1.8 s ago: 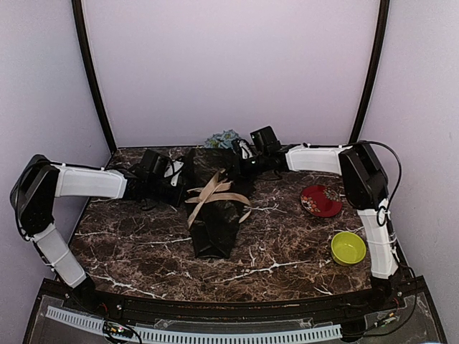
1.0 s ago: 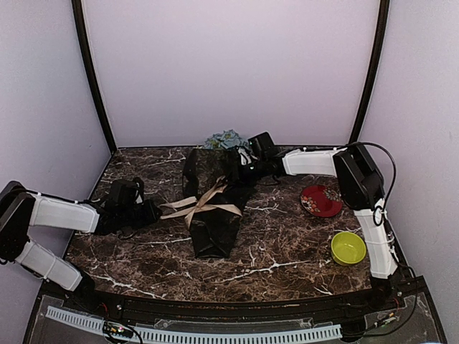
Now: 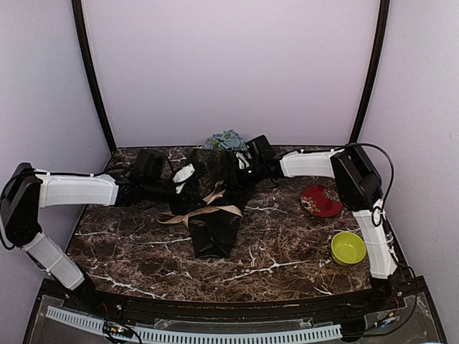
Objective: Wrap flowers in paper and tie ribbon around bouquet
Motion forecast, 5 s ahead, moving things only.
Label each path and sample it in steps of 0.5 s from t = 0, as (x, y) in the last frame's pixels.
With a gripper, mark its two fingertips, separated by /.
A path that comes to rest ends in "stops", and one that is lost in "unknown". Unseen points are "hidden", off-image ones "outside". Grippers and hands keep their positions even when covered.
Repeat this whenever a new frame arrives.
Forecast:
left gripper: (205, 200)/(199, 211) (224, 196)/(220, 205) (224, 197)/(222, 205) (223, 204)/(222, 207) (217, 198)/(216, 201) (212, 196)/(210, 199) (213, 196)/(211, 199) (213, 198)/(211, 200) (212, 201)/(210, 203) stops
right gripper: (223, 181)/(227, 186) (223, 181)/(227, 186) (223, 181)/(227, 186) (223, 182)/(227, 186) (220, 187)/(225, 193) (219, 193)/(227, 201) (221, 200)/(229, 209) (223, 203)/(232, 213) (231, 185)/(237, 192) (229, 190)/(236, 197) (223, 203)/(232, 211)

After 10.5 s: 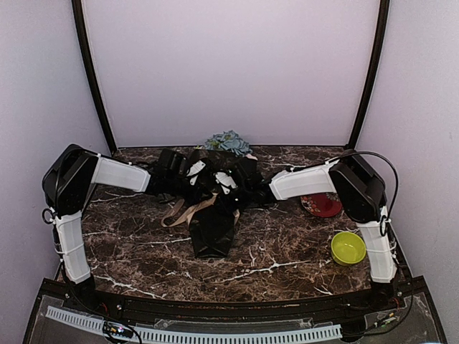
left gripper: (214, 195)/(212, 198) (213, 200)/(209, 204) (207, 203)/(197, 212) (205, 202)/(192, 210) (205, 201)/(194, 209) (204, 199)/(193, 208) (200, 196)/(188, 206) (183, 195)/(176, 206) (173, 213)/(161, 223) (163, 217)/(159, 222) (151, 202)/(149, 205)
right gripper: (215, 205)/(223, 214) (214, 206)/(224, 214) (213, 213)/(222, 220) (216, 210)/(226, 217) (214, 209)/(224, 216) (210, 213)/(219, 222) (209, 216)/(218, 226) (211, 215)/(219, 225) (211, 214)/(219, 224) (208, 213)/(219, 219) (216, 208)/(226, 213)

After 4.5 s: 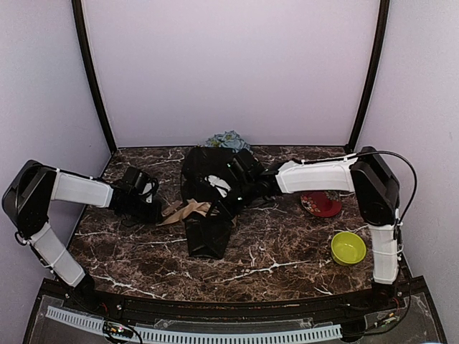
blue flower bouquet in black paper: (216, 192) (216, 192) (217, 192) (217, 192) (219, 191) (223, 189) (223, 189) (224, 189) (226, 186) (228, 176) (226, 166)
beige ribbon: (194, 209) (193, 206) (195, 207) (201, 208) (206, 203) (212, 199) (214, 199) (217, 199) (220, 198) (227, 196) (229, 198)
left gripper: (163, 217)/(159, 222) (151, 201)/(148, 205) (147, 194)/(145, 197) (147, 194)/(145, 197) (152, 193)/(149, 196) (161, 189)/(159, 192) (167, 188)/(165, 192) (174, 189)/(172, 192) (165, 193)/(163, 197) (147, 198)/(145, 202) (129, 199)/(127, 203)
right gripper: (208, 213)/(219, 219) (217, 208)/(226, 213) (224, 207)/(228, 210) (244, 199)/(247, 202) (250, 177)/(253, 181) (248, 156)/(250, 160) (249, 155)/(251, 158) (241, 145)/(243, 149) (259, 155)/(261, 159) (295, 171)/(297, 175) (318, 182)/(321, 186)

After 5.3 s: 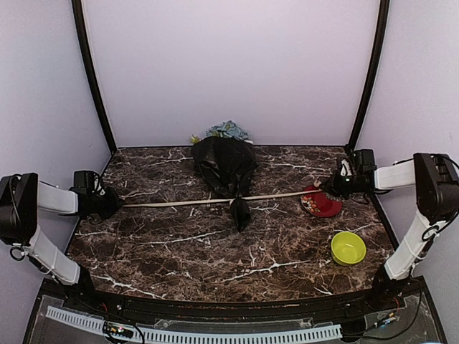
beige ribbon: (228, 200) (228, 200) (227, 200) (228, 198) (231, 191) (234, 184) (234, 183) (234, 183) (230, 186) (234, 195) (242, 202)
left gripper: (123, 203)/(122, 206) (141, 183)/(140, 186) (159, 163)/(158, 166) (177, 147)/(175, 149) (194, 134)/(192, 137) (211, 122)/(210, 125) (212, 121)/(211, 124) (213, 121)/(212, 124) (193, 127)/(192, 131) (185, 164)/(182, 171) (210, 209)/(200, 220)
right gripper: (320, 186)/(322, 190) (305, 179)/(307, 182) (290, 171)/(292, 175) (269, 169)/(272, 174) (239, 177)/(244, 185) (208, 184)/(215, 197) (206, 185)/(215, 197) (202, 179)/(211, 190) (208, 185)/(215, 193) (215, 192)/(219, 198) (218, 193)/(221, 198)

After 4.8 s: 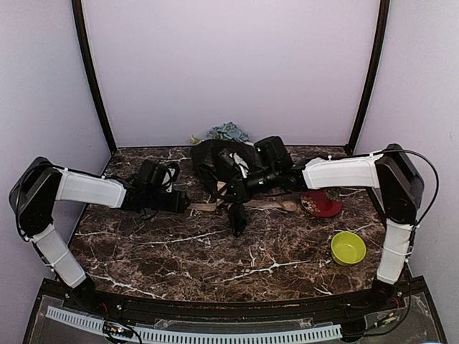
beige ribbon: (240, 203) (244, 202) (246, 201) (248, 200) (249, 202) (249, 203) (230, 195) (214, 193) (219, 209) (220, 212) (215, 208)
left gripper: (191, 201)/(186, 211) (223, 211)/(212, 222) (223, 196)/(220, 204) (227, 197)/(224, 200) (226, 200)/(224, 204) (225, 203)/(223, 207) (225, 207)/(223, 211) (225, 210)/(224, 214) (225, 209)/(223, 213) (223, 204)/(222, 208) (221, 197)/(219, 201)
right gripper: (216, 193)/(220, 199) (219, 193)/(223, 198) (222, 192)/(225, 196) (233, 185)/(236, 193) (254, 189)/(258, 196) (275, 193)/(279, 199) (220, 171)/(224, 176) (170, 157)/(174, 161) (174, 167)/(183, 174) (211, 149)/(217, 158) (222, 188)/(230, 197)

